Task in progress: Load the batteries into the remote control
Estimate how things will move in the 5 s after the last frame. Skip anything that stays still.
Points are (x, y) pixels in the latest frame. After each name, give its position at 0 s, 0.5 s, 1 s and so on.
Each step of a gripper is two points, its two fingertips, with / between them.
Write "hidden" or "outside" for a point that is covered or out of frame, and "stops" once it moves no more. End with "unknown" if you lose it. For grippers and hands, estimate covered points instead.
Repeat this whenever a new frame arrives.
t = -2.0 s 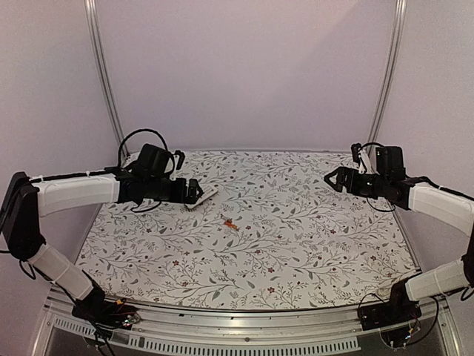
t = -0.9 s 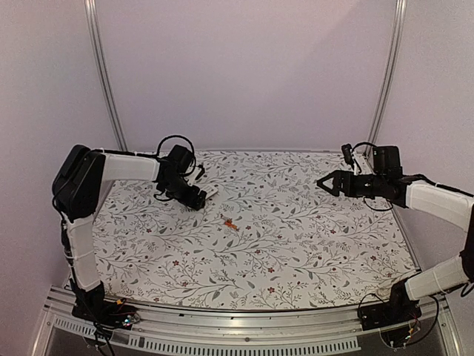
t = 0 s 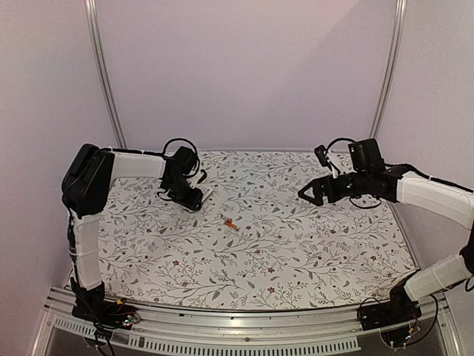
white remote control: (200, 200) (220, 195) (236, 220) (250, 240) (255, 244) hidden (274, 201) (288, 153) (280, 154) (269, 160) (267, 167)
grey battery cover: hidden hidden hidden hidden hidden hidden hidden (287, 165) (276, 167) (265, 172) (264, 177)
robot's left gripper: (189, 204)/(199, 209) (209, 206)/(220, 207) (223, 237)/(233, 237) (237, 253)/(247, 253) (244, 258)/(254, 258) (243, 254)/(255, 254) (204, 186)/(219, 182) (223, 180)/(246, 192) (254, 172)/(278, 188) (262, 170)/(276, 179) (258, 177)/(273, 186)
robot's right gripper: (299, 194)/(316, 188) (279, 223)/(295, 195) (266, 258)/(268, 223) (263, 257)/(260, 233) (259, 255)/(257, 241) (259, 253)/(258, 245) (273, 207)/(275, 199) (287, 155)/(293, 152) (275, 157)/(280, 157) (265, 163)/(270, 162) (261, 159)/(279, 161)

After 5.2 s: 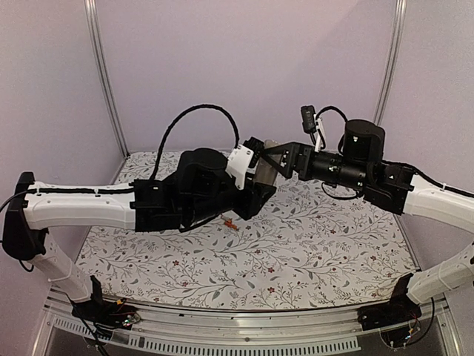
white remote control: (266, 170) (266, 175) (269, 184) (260, 205) (256, 212) (254, 212) (253, 212) (251, 211) (251, 210) (251, 208) (252, 204)
grey battery cover: (263, 179) (263, 183) (265, 192) (259, 212) (256, 218) (253, 218) (252, 218) (250, 217) (250, 216) (249, 214) (249, 210)
robot's left gripper: (259, 180)/(273, 189) (257, 184)/(272, 193) (228, 176)/(252, 204) (240, 210)/(244, 239) (249, 220)/(249, 239) (250, 221)/(250, 238) (251, 220)/(250, 235) (250, 220)/(250, 232) (247, 213)/(247, 224) (246, 217)/(246, 228) (238, 199)/(243, 225)
robot's right gripper: (262, 153)/(277, 155) (262, 157)/(267, 158) (268, 166)/(271, 167) (257, 189)/(258, 191) (250, 199)/(252, 201) (248, 198)/(250, 200) (246, 198)/(247, 201) (245, 198)/(247, 200) (245, 199)/(246, 201) (244, 192)/(245, 195) (250, 189)/(252, 192)

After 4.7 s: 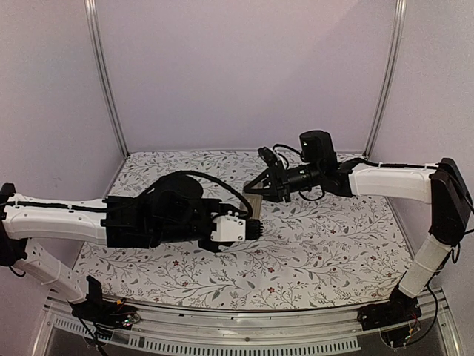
white remote control: (250, 206) (253, 202) (255, 200) (256, 200) (257, 199) (261, 199) (278, 205) (303, 202) (307, 203) (309, 193) (295, 188)
grey battery cover: (249, 213) (250, 208) (251, 206) (252, 205) (253, 205) (248, 208) hidden hidden hidden (191, 225) (191, 225)
robot's left gripper: (245, 213)/(245, 230) (227, 182)/(240, 202) (242, 195)/(257, 204) (243, 205)/(255, 213) (245, 206)/(251, 209) (244, 206)/(250, 209) (196, 209)/(202, 210) (187, 224)/(192, 225) (186, 229)/(192, 229) (178, 216)/(199, 218) (193, 190)/(214, 195)
robot's right gripper: (246, 191)/(248, 194) (252, 186)/(254, 188) (255, 182)/(257, 184) (255, 182)/(257, 185) (256, 181)/(258, 184) (262, 183)/(264, 186) (276, 190)/(279, 192) (302, 188)/(306, 189) (304, 188)/(308, 189) (307, 180)/(310, 180) (292, 174)/(293, 175)

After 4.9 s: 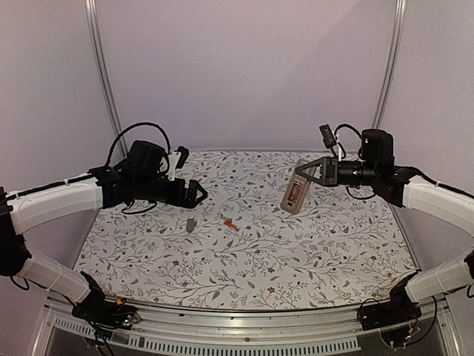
white remote control: (298, 187) (286, 193) (283, 203) (283, 205) (290, 206) (295, 206) (299, 206) (299, 208) (298, 208) (299, 206) (302, 204)
robot's left gripper: (184, 192)/(208, 196) (230, 192)/(245, 199) (212, 195)/(228, 202) (212, 203)/(224, 212) (218, 210)/(222, 222) (228, 209)/(229, 216) (227, 207)/(226, 215) (227, 210)/(226, 218) (228, 210)/(227, 218) (221, 193)/(228, 204) (209, 169)/(235, 167)
robot's right gripper: (297, 171)/(298, 171) (286, 177)/(286, 178) (282, 187)/(282, 189) (281, 191)/(282, 192) (289, 190)/(290, 191) (297, 191)/(298, 191) (298, 191)/(299, 191) (297, 192)/(299, 193) (297, 193)/(298, 194) (299, 191)/(300, 192) (302, 189)/(303, 189)

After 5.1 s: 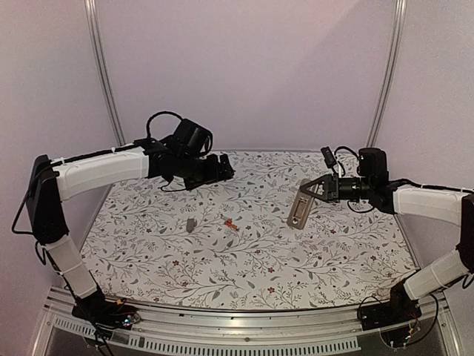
white remote control: (302, 204) (302, 205) (304, 205) (305, 205) (306, 204) (305, 204) (296, 201) (280, 202) (279, 200) (280, 195) (281, 194)
orange battery: (227, 220) (227, 220) (227, 220) (227, 220) hidden (242, 198) (245, 179) (274, 185) (281, 192) stops
robot's left gripper: (206, 182)/(234, 174) (218, 218)/(230, 212) (223, 217)/(233, 212) (222, 219)/(228, 217) (228, 215)/(230, 214) (239, 196)/(240, 195) (242, 183)/(243, 183) (275, 186)/(276, 188) (280, 195)/(282, 196) stops
robot's right gripper: (302, 189)/(303, 190) (303, 190)/(304, 191) (304, 191)/(305, 191) (305, 189)/(307, 190) (307, 189)/(308, 190) (306, 190)/(307, 191) (293, 186)/(294, 187) (281, 187)/(281, 188) (280, 185)/(281, 186) (281, 178)/(281, 179) (281, 177)/(282, 179)

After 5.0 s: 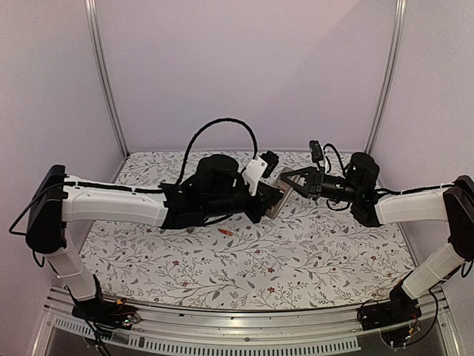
white remote control: (281, 194) (281, 192) (281, 191) (280, 186) (279, 177) stops
orange battery: (279, 194) (278, 193) (278, 193) (277, 188) (276, 179) stops
robot's left gripper: (280, 195)/(281, 196) (276, 195)/(283, 200) (265, 186)/(281, 198) (231, 183)/(258, 184) (250, 195)/(271, 187) (259, 194)/(278, 181) (265, 189)/(282, 173) (267, 192)/(281, 179) (269, 190)/(279, 179) (272, 184)/(281, 175) (263, 185)/(281, 177)
robot's right gripper: (281, 177)/(282, 179) (282, 177)/(282, 179) (283, 175)/(283, 177) (283, 170)/(283, 171) (283, 161)/(283, 162) (282, 161)/(282, 163) (279, 164)/(279, 165) (278, 166)/(278, 167) (278, 164)/(279, 165) (281, 158)/(281, 159) (282, 156)/(281, 158)

